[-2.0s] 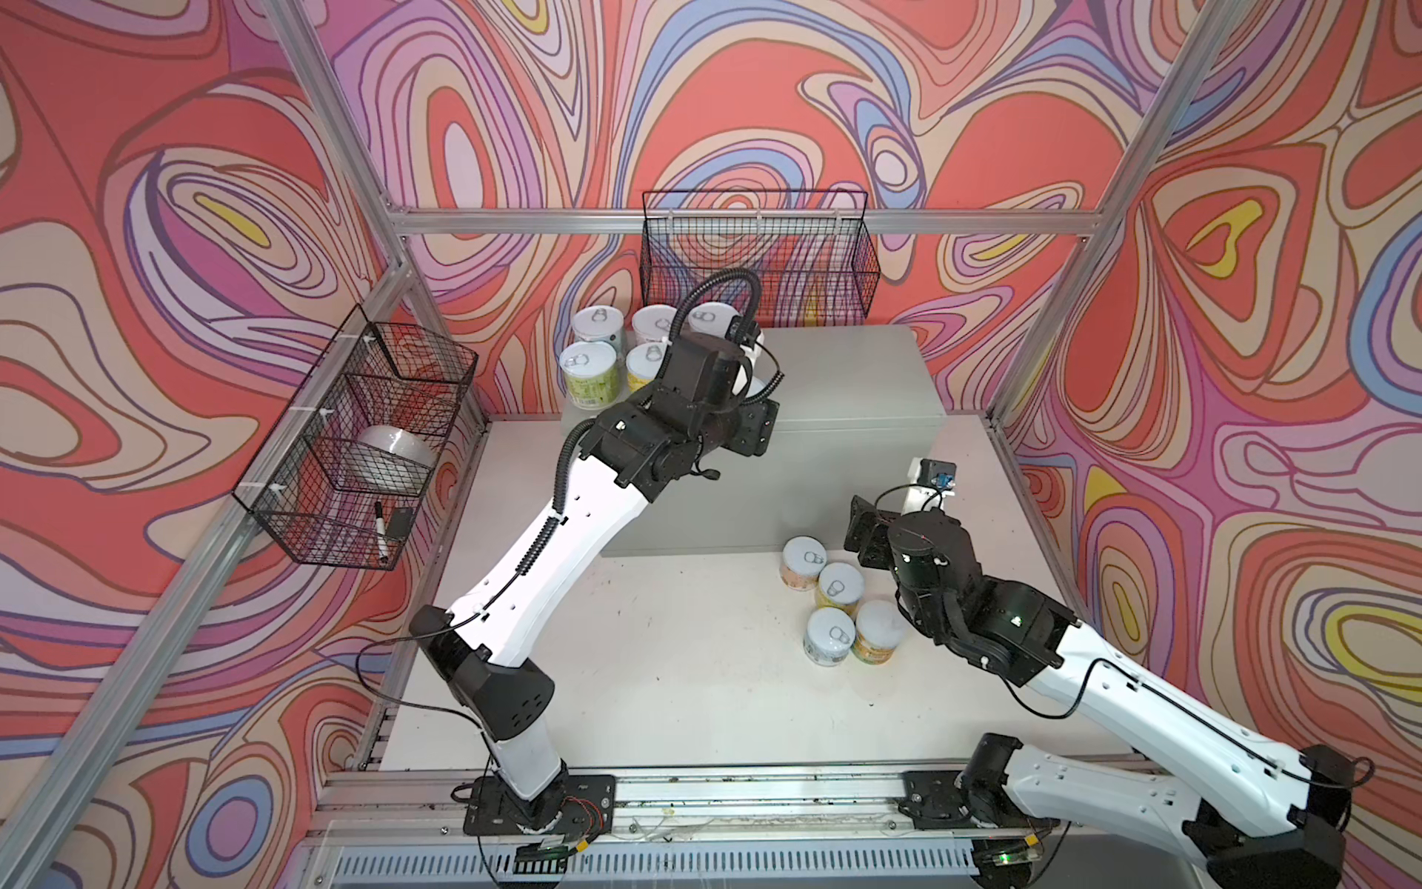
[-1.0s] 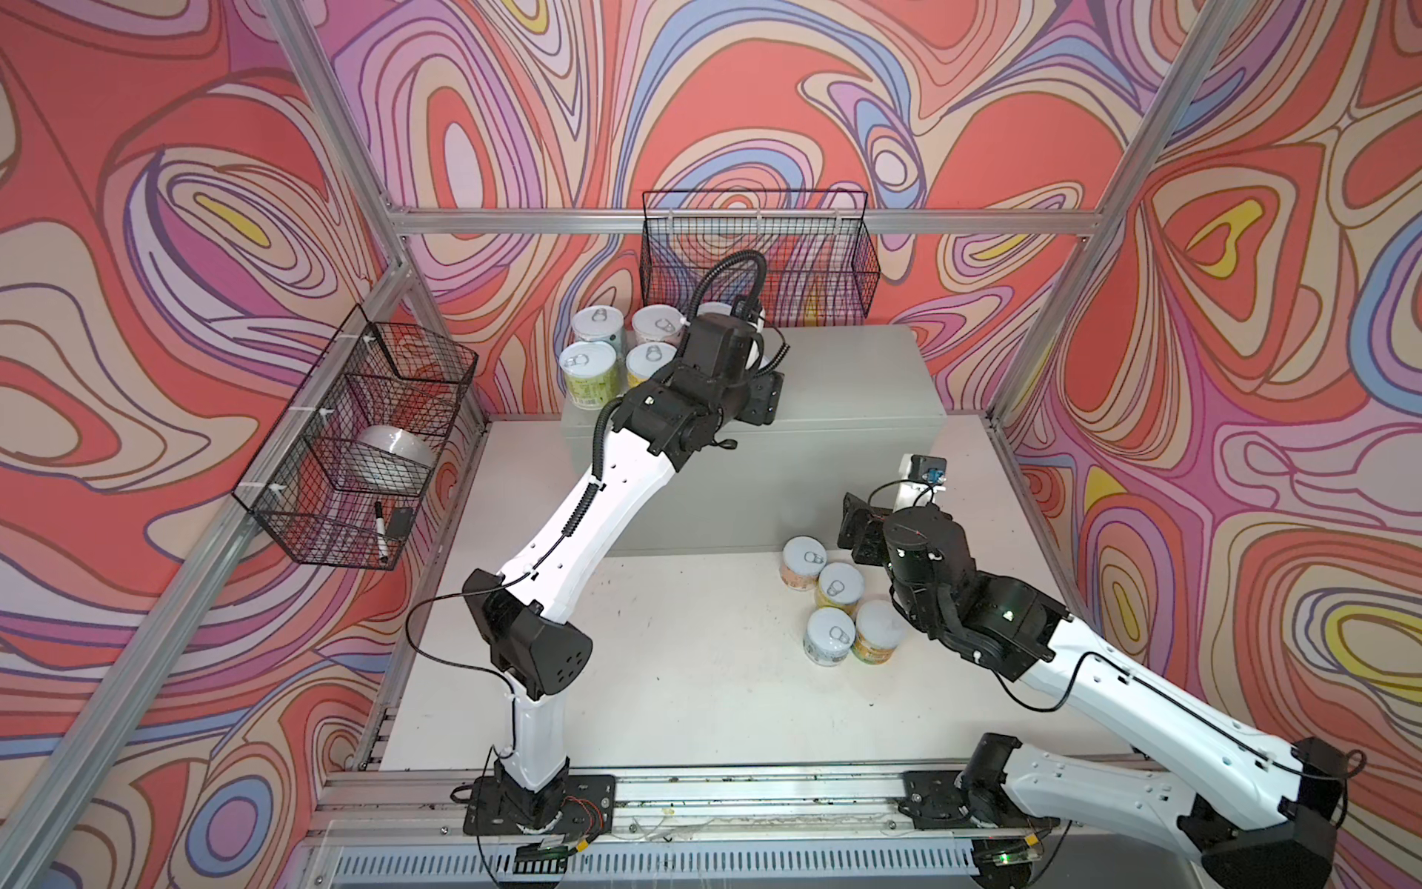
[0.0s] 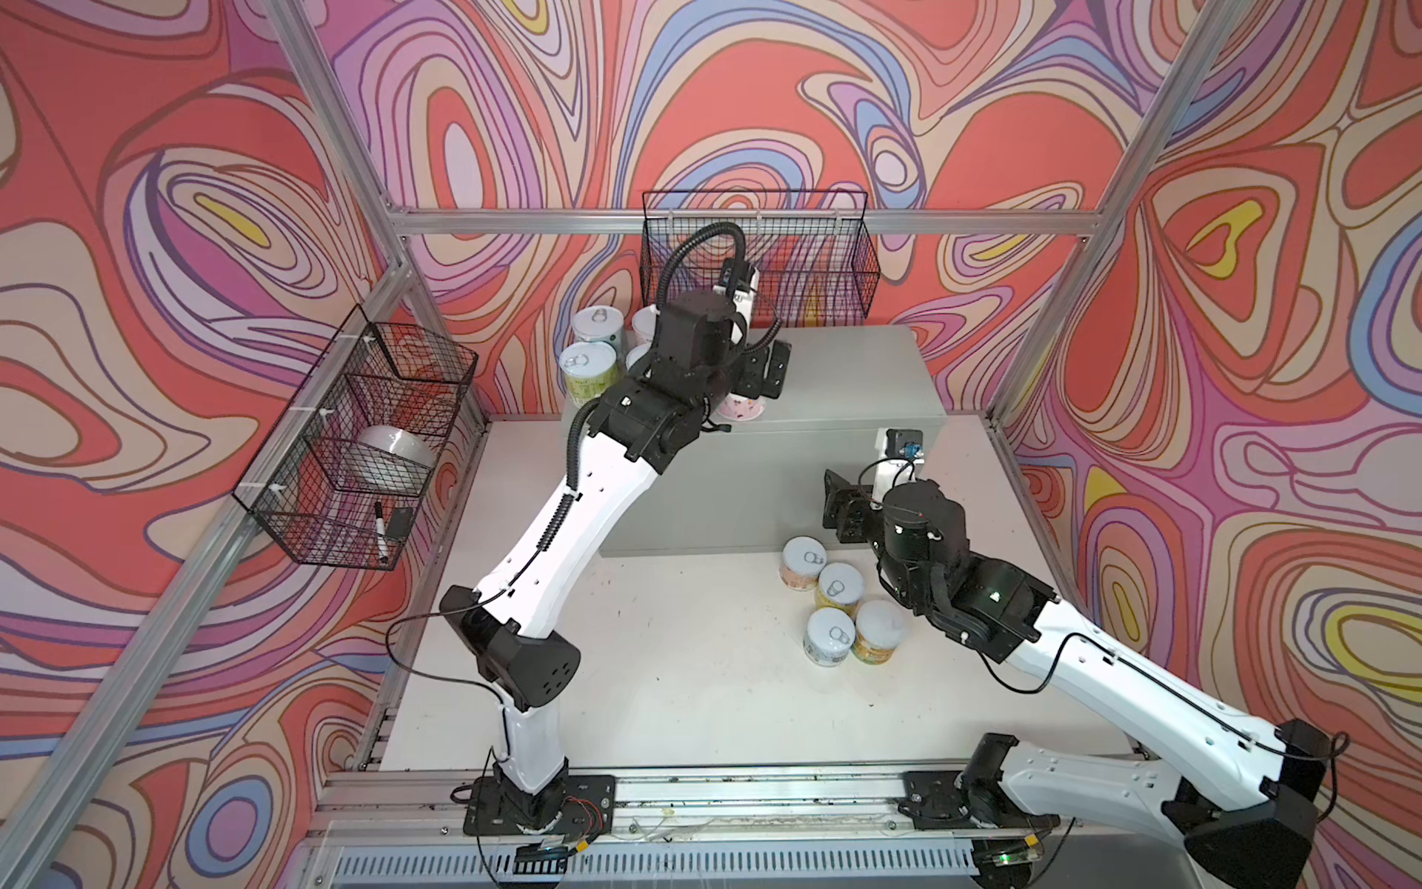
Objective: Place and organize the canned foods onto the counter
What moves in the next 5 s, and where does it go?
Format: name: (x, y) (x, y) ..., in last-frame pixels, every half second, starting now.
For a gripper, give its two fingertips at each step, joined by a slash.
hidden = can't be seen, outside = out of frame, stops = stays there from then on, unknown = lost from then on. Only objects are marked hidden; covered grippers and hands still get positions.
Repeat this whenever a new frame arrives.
robot's left gripper: (718, 326)/(785, 345) (674, 397)/(746, 424) (693, 485)/(752, 508) (687, 506)/(743, 528) (687, 512)/(742, 532) (689, 513)/(744, 533) (687, 514)/(743, 534) (686, 516)/(743, 537) (683, 537)/(738, 559) (678, 552)/(731, 574) (679, 552)/(732, 572)
robot's right gripper: (828, 473)/(882, 471) (804, 439)/(861, 428) (788, 415)/(842, 400) (767, 408)/(813, 393) (759, 406)/(802, 390) (750, 398)/(791, 383) (733, 389)/(772, 373) (726, 390)/(765, 374) (755, 380)/(797, 367) (788, 359)/(828, 349) (762, 354)/(797, 342)

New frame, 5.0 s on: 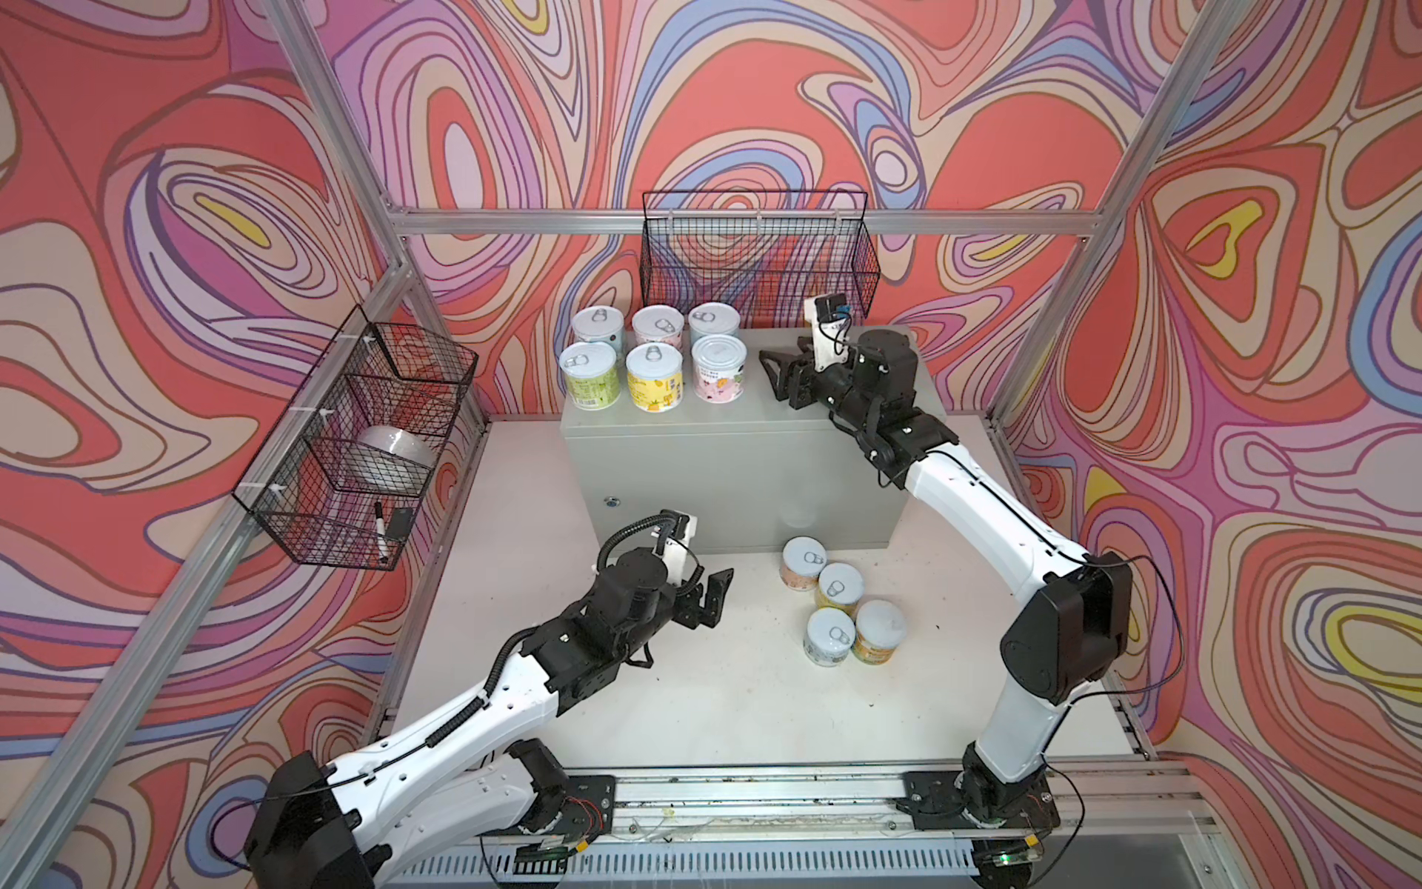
robot's right gripper: (761, 354)/(795, 341) (739, 358)/(771, 343) (764, 353)/(803, 342) (807, 401)/(856, 388) (778, 577)/(825, 553) (796, 614)/(849, 601) (805, 647)/(850, 640) (811, 664)/(862, 659) (809, 637)/(859, 636) (796, 633)/(843, 630) (799, 631)/(839, 628)

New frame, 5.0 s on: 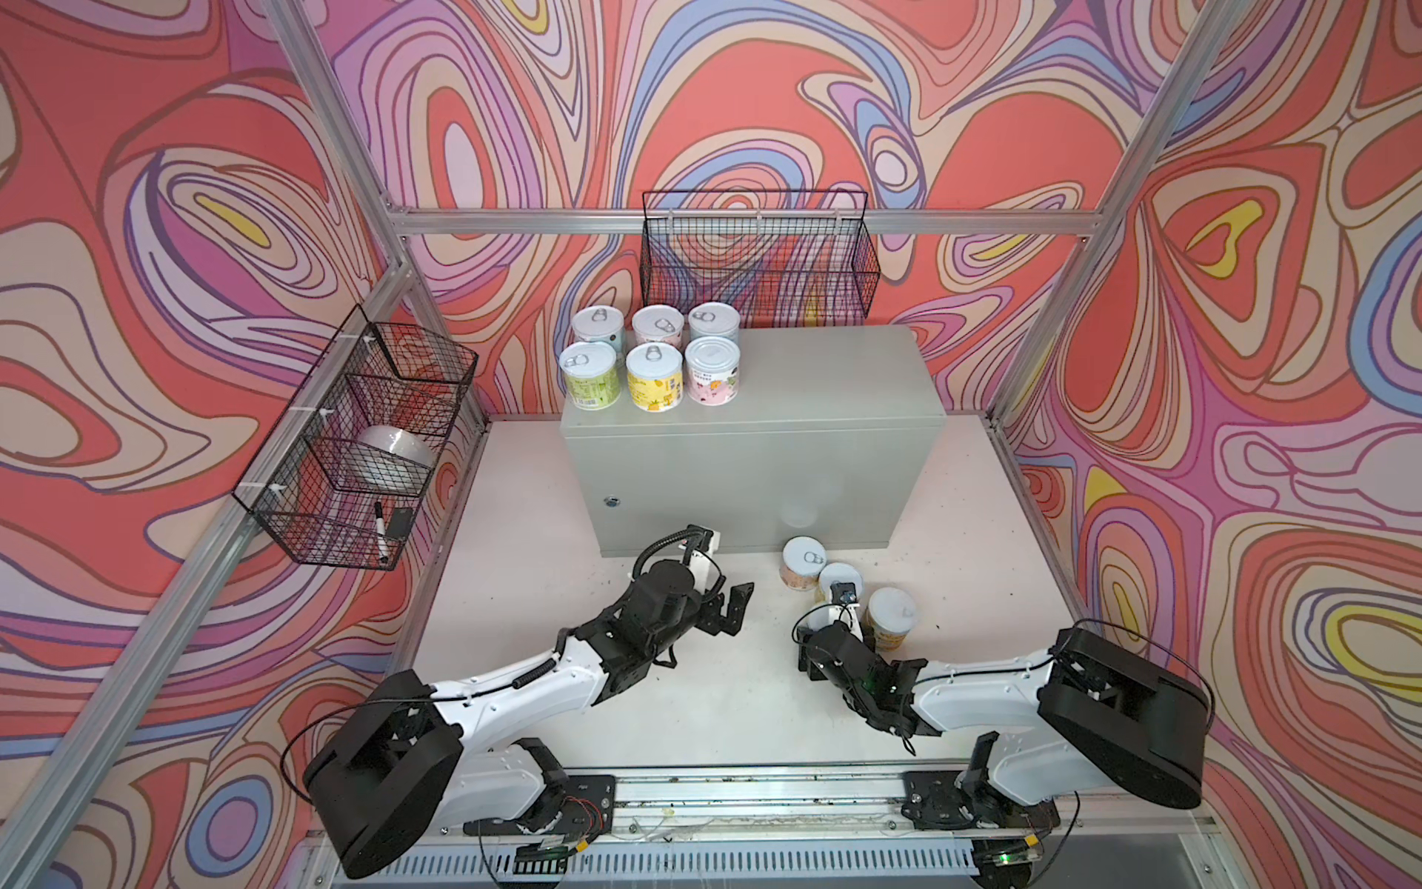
teal-label can: (820, 633) (822, 634) (825, 623) (828, 585) (828, 499) (827, 380) (806, 359) (787, 359) stops
robot's right gripper: (799, 631)/(839, 628) (798, 634)/(838, 629) (799, 636)/(839, 630) (790, 607)/(830, 596) (787, 522)/(834, 501) (794, 395)/(850, 378) (779, 361)/(829, 349) (763, 369)/(811, 357) (758, 365)/(804, 354) stops

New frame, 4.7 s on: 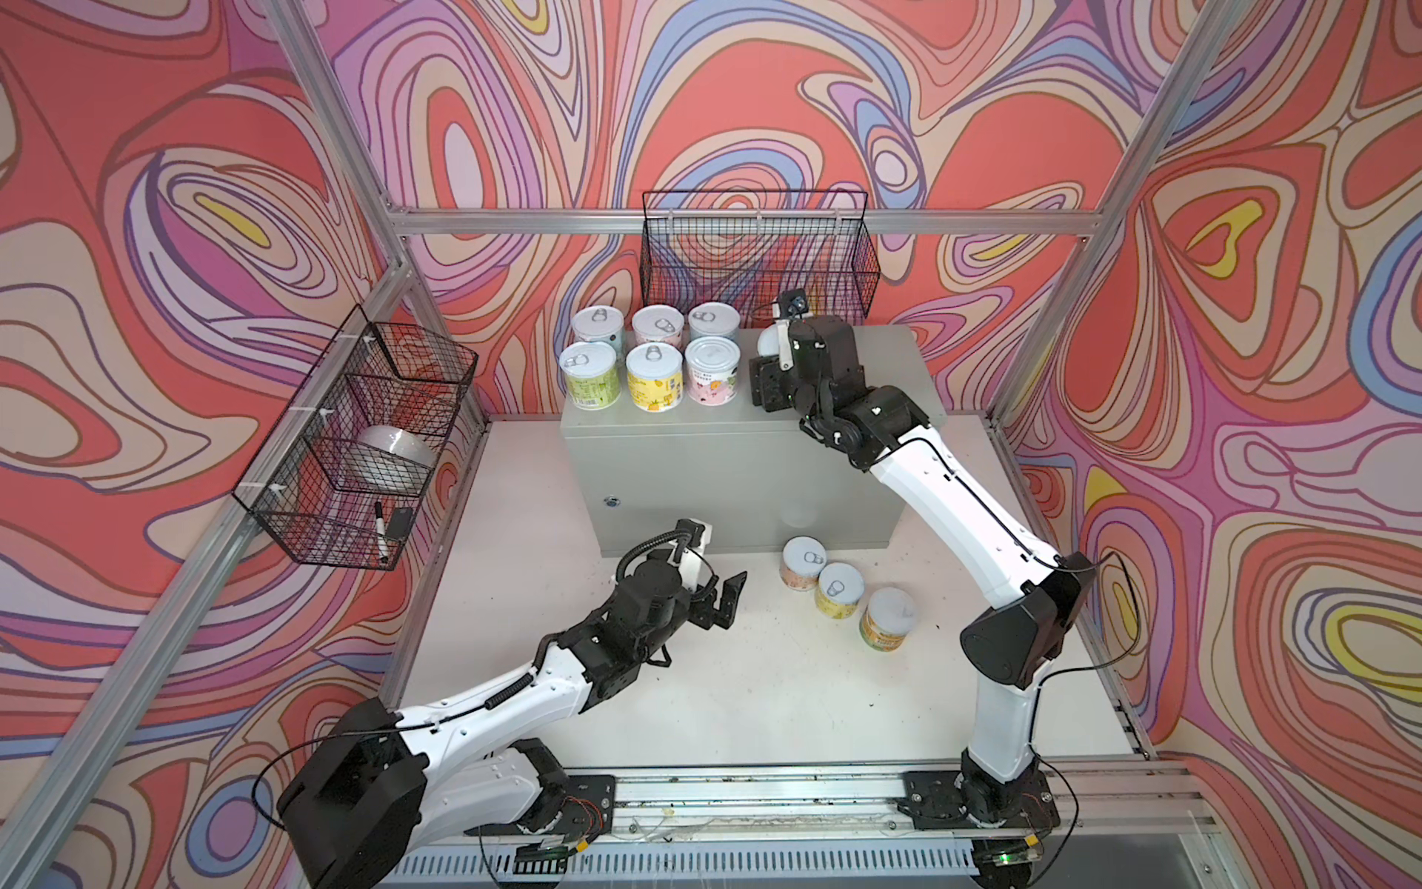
teal-label can: (780, 356) (778, 358) (775, 360) (775, 360) (773, 353) (769, 346) (764, 340) stops
robot's right gripper: (754, 364)/(800, 354) (747, 359)/(805, 345) (753, 351)/(810, 338) (800, 341)/(815, 338) (795, 362)/(811, 359) (782, 373)/(796, 370) (773, 365)/(785, 363) (772, 364)/(784, 362) (773, 353)/(787, 352) (793, 379)/(828, 375) (822, 516)/(858, 509)

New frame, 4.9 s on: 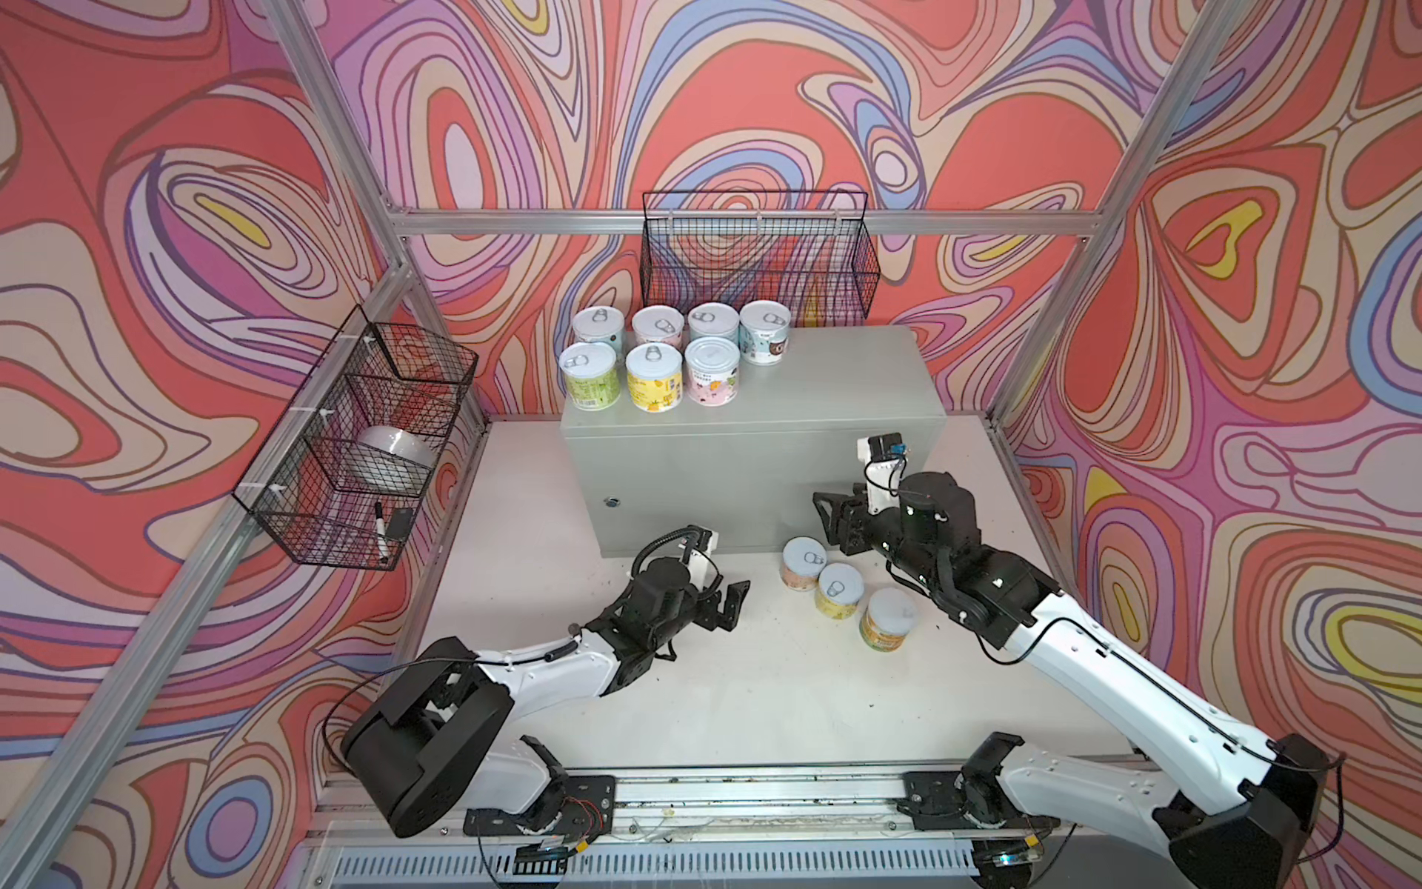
peach-orange can: (802, 562) (802, 562) (802, 562) (804, 561) (807, 560) (807, 560) (797, 571) (788, 582) (788, 583) (784, 500) (778, 380)
robot's left gripper: (700, 563)/(749, 584) (730, 574)/(776, 596) (755, 567)/(799, 588) (774, 558)/(819, 578) (783, 552)/(829, 573) (786, 548)/(832, 568) (788, 550)/(817, 561) (772, 570)/(805, 587) (777, 578)/(811, 602) (777, 503)/(821, 531) (759, 388)/(809, 408)
robot's right gripper: (814, 495)/(851, 487) (836, 539)/(872, 537) (845, 547)/(881, 547) (851, 550)/(887, 550) (852, 553)/(889, 553) (854, 554)/(890, 554) (855, 553)/(891, 553) (856, 546)/(891, 547) (868, 536)/(903, 539) stops

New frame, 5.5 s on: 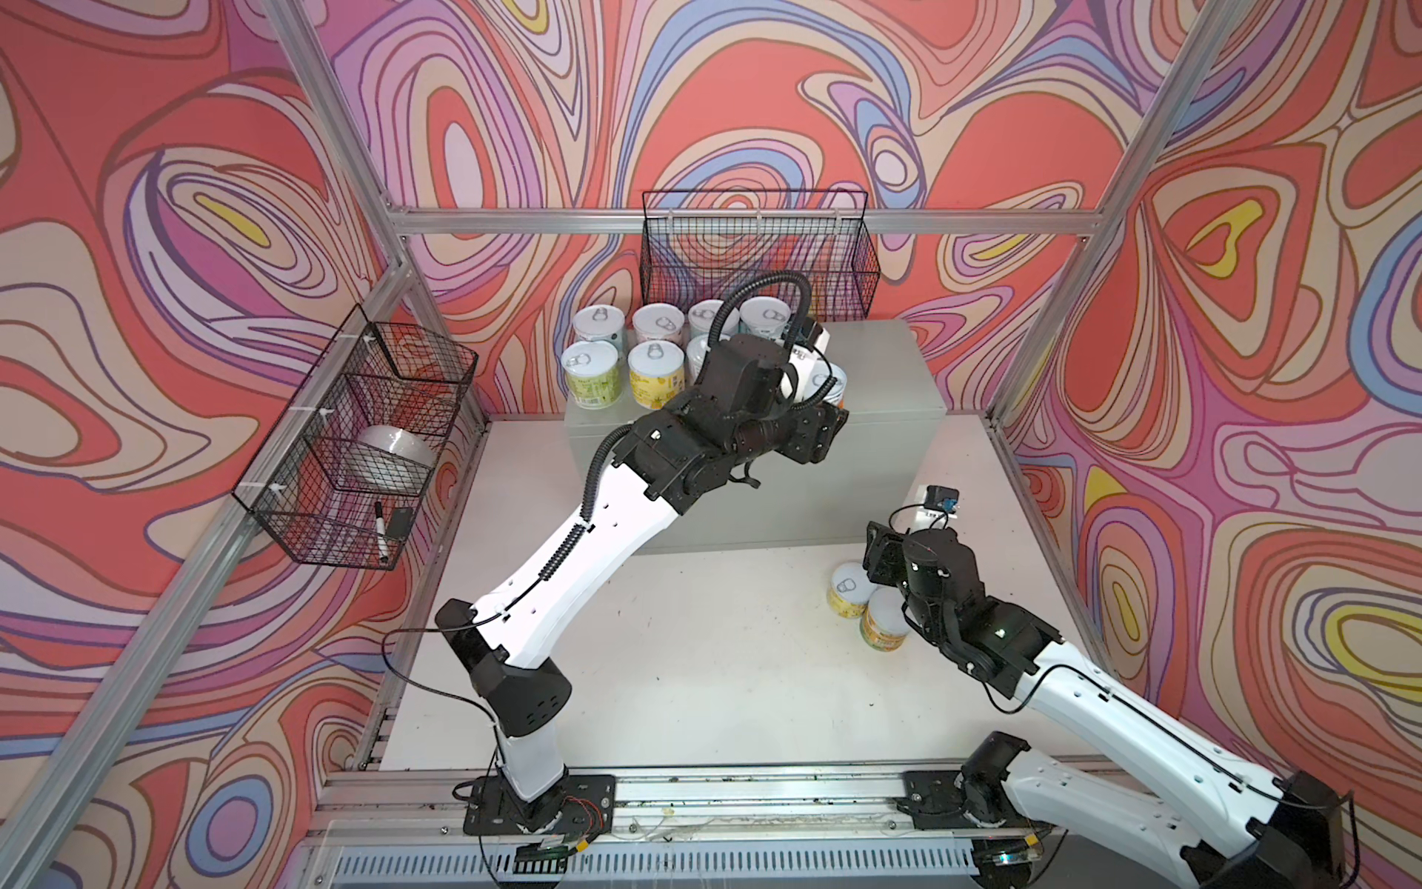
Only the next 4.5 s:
robot's left gripper: (798, 396)/(844, 416) (808, 382)/(853, 402) (807, 362)/(852, 380) (790, 360)/(834, 375) (790, 370)/(834, 384) (782, 366)/(843, 384) (779, 357)/(841, 376) (776, 336)/(844, 355) (734, 350)/(808, 374) (657, 449)/(727, 472)
robot's right gripper: (870, 525)/(904, 531) (875, 523)/(909, 530) (873, 525)/(907, 531) (872, 523)/(908, 530) (871, 521)/(907, 527) (870, 508)/(909, 514) (864, 490)/(902, 494) (864, 456)/(899, 458) (859, 403)/(895, 404) (849, 380)/(884, 380)

